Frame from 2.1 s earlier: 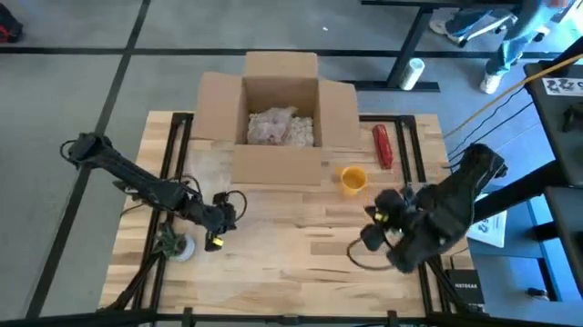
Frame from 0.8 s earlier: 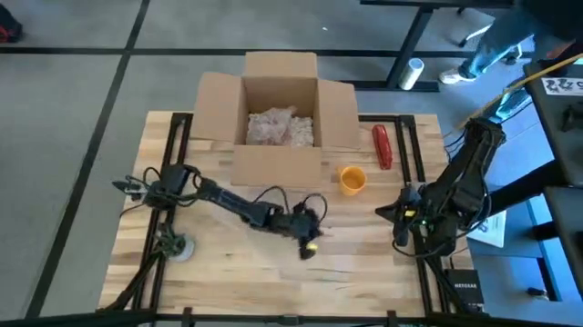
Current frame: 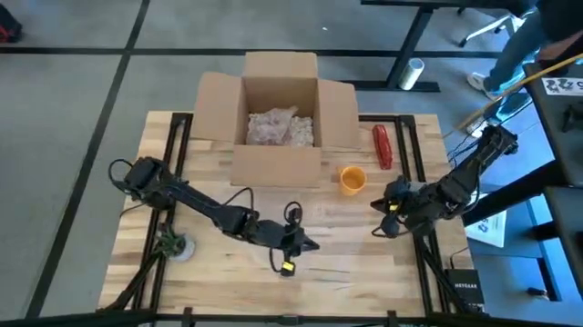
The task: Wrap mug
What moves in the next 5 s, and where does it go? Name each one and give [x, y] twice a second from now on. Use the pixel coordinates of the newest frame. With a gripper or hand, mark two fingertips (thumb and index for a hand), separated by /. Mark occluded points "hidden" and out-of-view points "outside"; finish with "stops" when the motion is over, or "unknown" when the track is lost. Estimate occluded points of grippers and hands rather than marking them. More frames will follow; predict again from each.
yellow mug: [353, 181] [353, 181] [353, 181] [353, 181] [353, 181] [349, 192] [329, 221] [291, 223] [293, 236] [298, 253] [294, 250]
clear bubble wrap sheet: [301, 238] [301, 238] [304, 240] [304, 240] [304, 240] [304, 240] [304, 240] [302, 241] [299, 248] [302, 260] [301, 261]
left gripper: [320, 246]/[319, 248] [288, 225]/[288, 227] [266, 216]/[266, 219] [265, 220]/[265, 222] [264, 224]/[264, 226] [262, 226]/[262, 228] [261, 227]/[261, 230] [254, 243]/[254, 244] [245, 249]/[245, 251] [243, 253]/[242, 255] [241, 256]/[240, 258]
right gripper: [370, 203]/[370, 205] [363, 189]/[361, 193] [351, 174]/[349, 184] [352, 177]/[350, 185] [353, 179]/[351, 186] [352, 190]/[349, 197] [334, 217]/[331, 224] [296, 219]/[292, 226] [299, 233]/[295, 240] [303, 248]/[299, 255] [300, 246]/[296, 253]
passerby's hand: outside [531, 37]/[533, 45] outside outside outside outside outside outside [519, 12]/[522, 18] [537, 20]/[541, 27] outside

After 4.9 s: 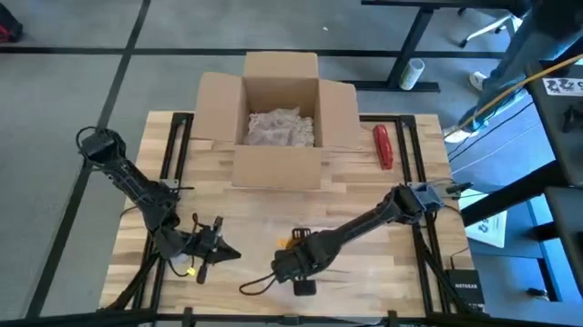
left gripper: [241, 255]/[240, 257] [239, 259]/[238, 261] [238, 258]/[237, 261] [238, 258]/[237, 262] [237, 260]/[236, 263] [235, 263]/[234, 265] [244, 255]/[243, 257] [244, 237]/[243, 240] stops
right gripper: [299, 245]/[295, 253] [304, 249]/[301, 256] [305, 249]/[301, 257] [305, 249]/[301, 259] [329, 265]/[327, 271] [360, 284]/[359, 287] [340, 256]/[340, 259] [353, 255]/[353, 258] [368, 250]/[368, 253] [373, 248]/[373, 251] [379, 246]/[379, 250]
passerby's hand: outside [502, 73]/[503, 81] [458, 67]/[459, 75] [414, 62]/[416, 70] [357, 56]/[359, 64] [296, 51]/[299, 57] [271, 47]/[274, 54] outside outside outside outside

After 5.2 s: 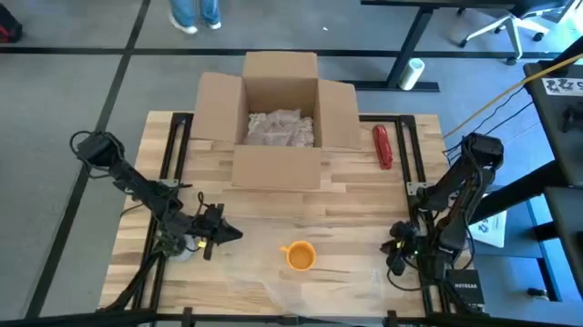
clear bubble wrap sheet: [304, 266] [304, 266] [302, 266] [296, 266] [290, 265] [290, 265] [298, 266] stops
left gripper: [243, 234]/[242, 237] [243, 234]/[242, 237] [243, 235]/[242, 238] [243, 236]/[242, 239] [243, 236]/[242, 239] [240, 241]/[239, 244] [240, 242]/[239, 244] stops
right gripper: [381, 245]/[381, 250] [379, 243]/[375, 251] [356, 247]/[353, 254] [314, 247]/[313, 250] [283, 249]/[283, 252] [277, 260]/[280, 268] [278, 261]/[284, 272] [313, 235]/[314, 239] [368, 251]/[369, 253] [381, 259]/[382, 265] [371, 270]/[373, 274]

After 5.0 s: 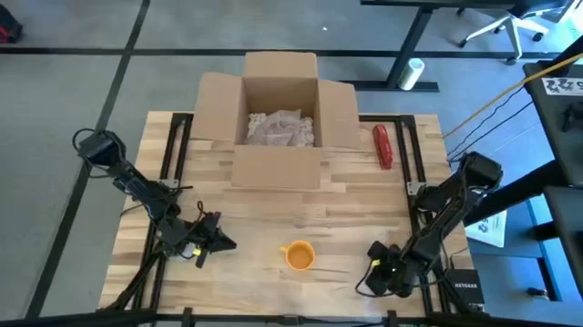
clear bubble wrap sheet: [302, 265] [288, 263] [280, 261] [275, 261] [275, 263] [273, 264] [271, 264] [270, 265] [270, 267] stops
left gripper: [237, 245]/[236, 248] [237, 246]/[236, 249] [235, 247]/[235, 250] [235, 247]/[235, 250] [235, 248]/[235, 251] [241, 253]/[241, 256] [247, 258]/[246, 262] [253, 263]/[252, 266] [261, 263]/[260, 267] [268, 263]/[267, 268] [272, 264]/[271, 269]
right gripper: [371, 270]/[373, 274] [325, 254]/[325, 269] [302, 249]/[303, 252] [286, 245]/[288, 250] [280, 243]/[281, 249] [278, 246]/[280, 251] [276, 249]/[278, 254] [275, 252]/[277, 257] [277, 256]/[280, 260] [279, 259]/[282, 263] [277, 264]/[281, 268]
passerby's hand: outside outside outside outside outside outside outside outside outside [333, 50]/[327, 59] [386, 67]/[379, 76]

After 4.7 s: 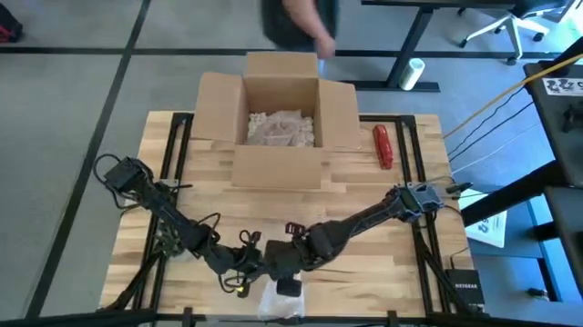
left gripper: [271, 263]/[271, 268] [272, 264]/[271, 270] [258, 287]/[257, 290] [259, 295]/[259, 298] [265, 287]/[264, 290] [271, 275]/[271, 279] [271, 273]/[271, 277] [252, 283]/[251, 286] [244, 284]/[244, 287] [245, 279]/[244, 282] [245, 274]/[245, 276]
right gripper: [280, 261]/[283, 264] [275, 266]/[279, 270] [271, 268]/[275, 271] [268, 270]/[272, 274] [271, 270]/[275, 274] [276, 270]/[280, 273] [278, 268]/[281, 272] [277, 265]/[281, 268] [280, 262]/[284, 265] [285, 259]/[288, 263] [290, 256]/[293, 260]
passerby's hand: [333, 50]/[327, 59] [422, 78]/[414, 87] [487, 71]/[476, 78] outside outside outside outside outside outside outside outside

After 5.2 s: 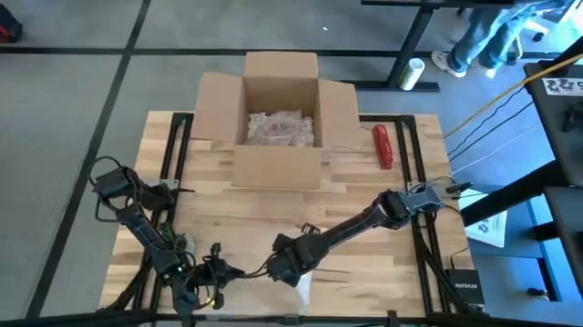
left gripper: [245, 272]/[245, 274] [238, 267]/[238, 269] [232, 262]/[231, 264] [233, 262]/[232, 264] [236, 252]/[235, 255] [243, 236]/[242, 238] [251, 232]/[251, 234] [267, 221]/[265, 228] [269, 218]/[267, 225] [254, 219]/[252, 226] [240, 220]/[238, 227]
right gripper: [291, 255]/[295, 259] [296, 254]/[300, 258] [301, 252]/[304, 258] [327, 267]/[329, 271] [348, 267]/[349, 269] [353, 248]/[353, 250] stops

